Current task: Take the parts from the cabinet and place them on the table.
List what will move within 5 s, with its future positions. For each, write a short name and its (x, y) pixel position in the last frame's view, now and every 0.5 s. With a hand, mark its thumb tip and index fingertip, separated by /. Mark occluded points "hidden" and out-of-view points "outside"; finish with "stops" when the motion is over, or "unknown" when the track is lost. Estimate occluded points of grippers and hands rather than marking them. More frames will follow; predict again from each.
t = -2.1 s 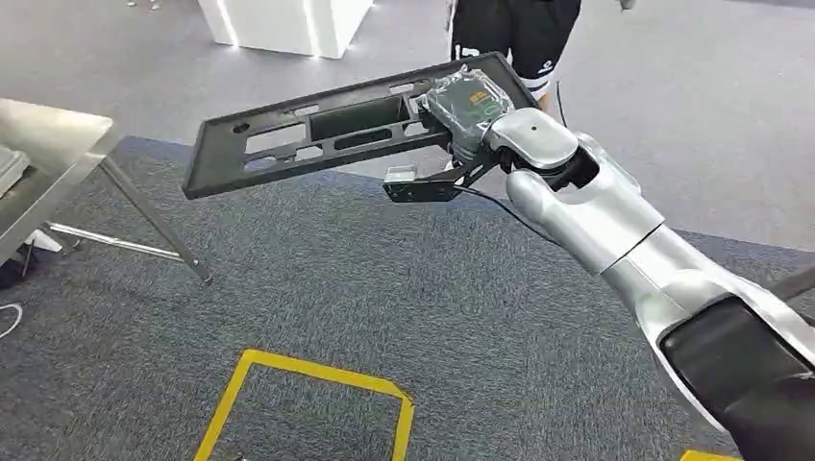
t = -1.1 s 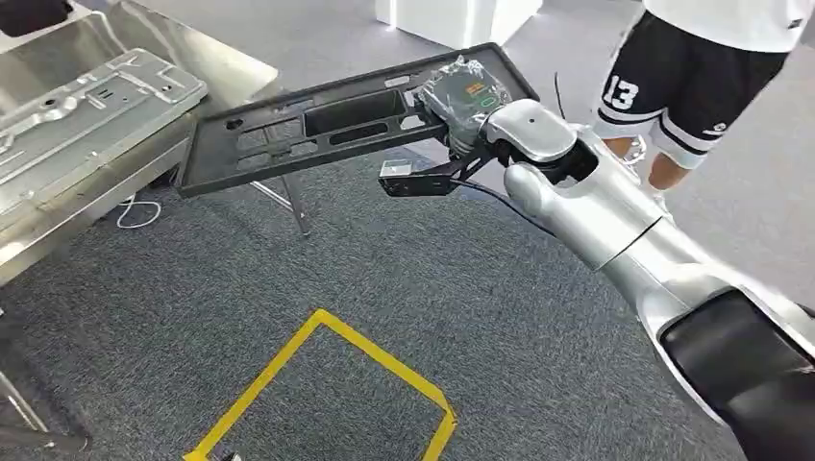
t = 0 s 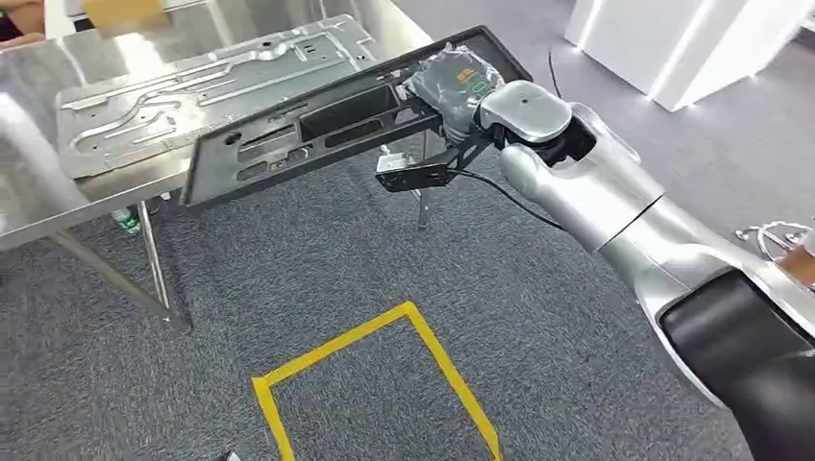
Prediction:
black plastic panel with cutouts: (348, 116) (347, 123) (346, 130) (345, 138) (352, 143) (354, 129) (346, 132) (355, 125) (355, 130) stops
five-fingered robot hand: (399, 104)/(404, 84) (398, 110)/(402, 89) (397, 116)/(401, 94) (396, 122)/(400, 99) (402, 126)/(407, 104) (407, 116)/(413, 94) (399, 117)/(404, 96) (407, 112)/(411, 90) (405, 115)/(409, 93) stops

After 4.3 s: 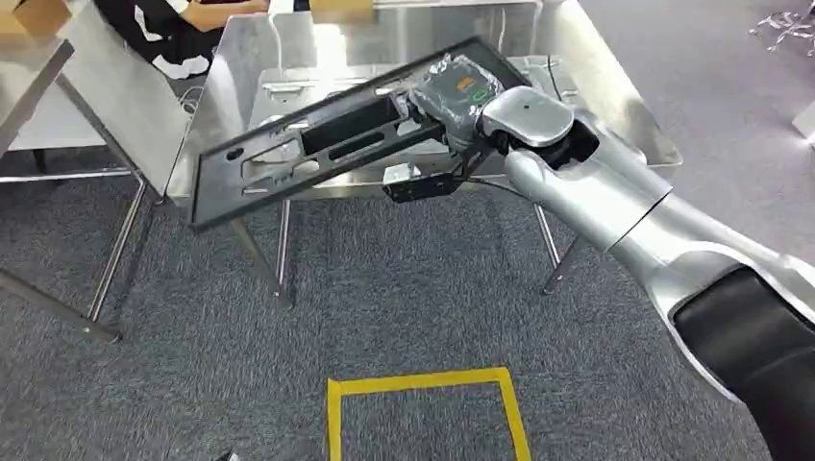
black plastic panel with cutouts: (353, 131) (353, 132) (354, 115) (358, 89) (365, 90) (371, 88) (362, 92) (379, 83) (383, 99) (383, 124) (382, 162)
five-fingered robot hand: (404, 116)/(407, 94) (401, 116)/(405, 94) (407, 103)/(412, 82) (418, 85)/(425, 63) (425, 84)/(431, 62) (431, 83)/(437, 61) (424, 85)/(429, 64) (441, 79)/(447, 59) (442, 100)/(449, 80) (441, 126)/(447, 107) (439, 164)/(445, 147)

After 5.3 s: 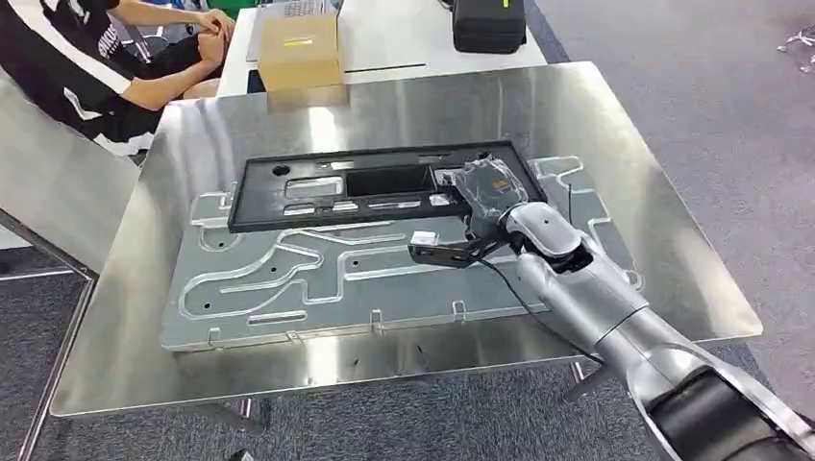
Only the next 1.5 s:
black plastic panel with cutouts: (385, 186) (390, 218) (396, 233) (402, 241)
five-fingered robot hand: (441, 191)/(448, 176) (441, 218)/(448, 201) (436, 230)/(446, 195) (428, 237)/(442, 174)

